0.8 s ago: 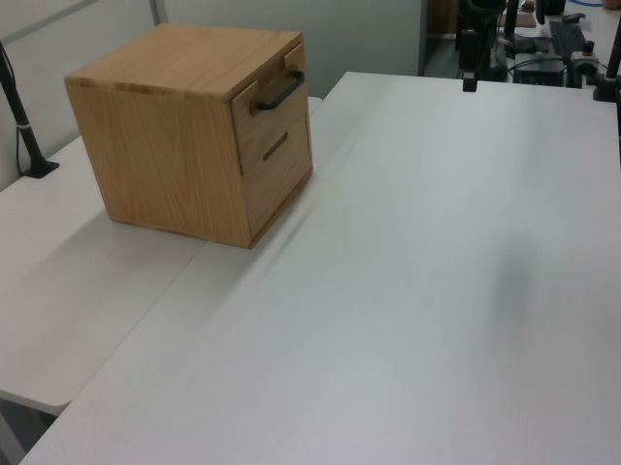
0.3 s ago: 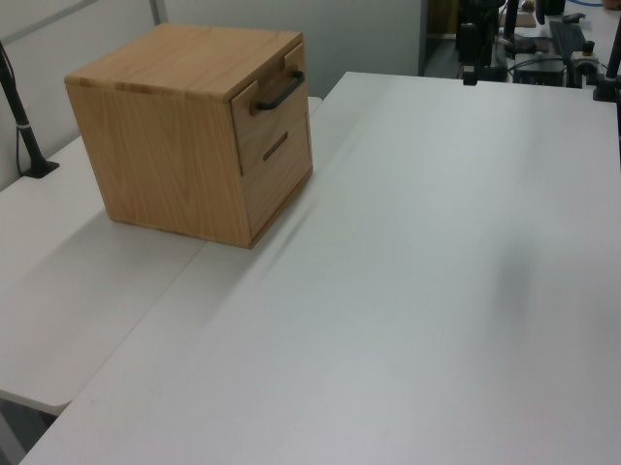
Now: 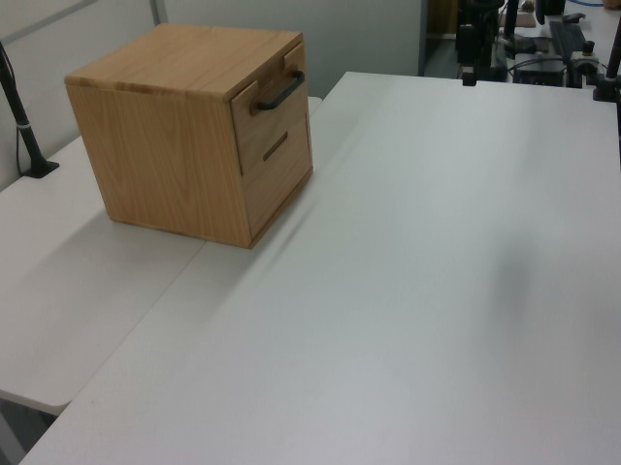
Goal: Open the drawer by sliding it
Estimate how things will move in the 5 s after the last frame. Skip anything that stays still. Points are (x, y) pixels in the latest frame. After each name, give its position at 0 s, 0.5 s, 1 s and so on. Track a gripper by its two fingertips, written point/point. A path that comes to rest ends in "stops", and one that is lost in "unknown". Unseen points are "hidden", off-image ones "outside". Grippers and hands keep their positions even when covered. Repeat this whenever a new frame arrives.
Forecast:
wooden drawer with black handle: (271, 107) (271, 107) (271, 107) (271, 107) (271, 107) (271, 107) (271, 107) (271, 107) (271, 107) (277, 108) (295, 112)
gripper: (484, 67)/(469, 85) (477, 73)/(446, 89) (422, 88)/(377, 85) (360, 105)/(320, 82) (318, 106)/(287, 72) (293, 105)/(276, 83) (286, 98)/(278, 89) (287, 97)/(278, 85) (288, 96)/(281, 87) (297, 95)/(293, 89) (328, 98)/(323, 92)

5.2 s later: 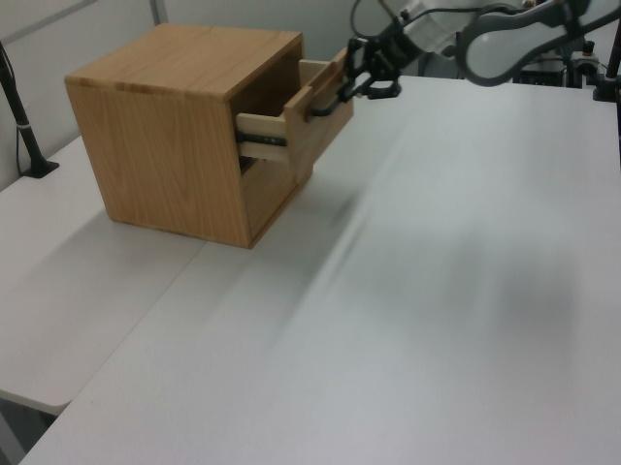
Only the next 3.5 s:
wooden drawer with black handle: (304, 114) (316, 117) stops
gripper: (343, 99)/(338, 94) (372, 102)/(367, 96) (385, 97)/(367, 78) (422, 76)/(383, 48) (454, 64)/(406, 50) (474, 65)/(441, 77) (471, 65)/(470, 93) (475, 75)/(471, 99)

